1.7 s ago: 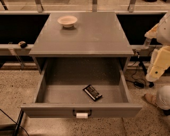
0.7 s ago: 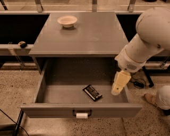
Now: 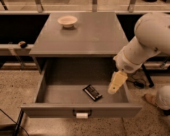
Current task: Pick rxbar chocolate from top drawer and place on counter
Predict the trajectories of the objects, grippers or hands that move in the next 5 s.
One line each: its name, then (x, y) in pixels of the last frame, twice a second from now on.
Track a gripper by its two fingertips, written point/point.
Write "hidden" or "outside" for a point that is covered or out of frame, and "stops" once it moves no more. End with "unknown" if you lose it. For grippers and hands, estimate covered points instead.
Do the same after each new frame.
black rxbar chocolate bar: (92, 93) (92, 93) (92, 93) (92, 93) (92, 93) (92, 93) (92, 93) (93, 93) (94, 91) (93, 93) (96, 87)
robot gripper with yellow fingers: (110, 92)/(114, 58) (106, 89)/(111, 57) (100, 90)/(108, 60) (93, 95)/(103, 67) (87, 97)/(97, 73) (84, 95)/(94, 77) (84, 97)/(94, 80) (86, 98)/(94, 83) (89, 93)/(93, 84) (89, 95)/(92, 86) (93, 89)/(95, 81)

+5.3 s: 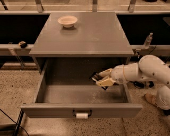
black rxbar chocolate bar: (99, 81) (106, 67) (110, 54) (111, 45) (108, 43) (105, 40) (102, 39) (102, 39) (102, 39) (101, 41) (101, 41)
robot gripper with yellow fingers: (97, 83)/(99, 74) (103, 70)/(105, 60) (107, 56)/(108, 47) (107, 47)/(109, 39) (103, 44)/(106, 37) (100, 41)/(103, 34) (97, 40)/(101, 33) (97, 40)/(101, 33) (97, 40)/(101, 33) (96, 41)/(104, 30) (100, 43)/(111, 25)

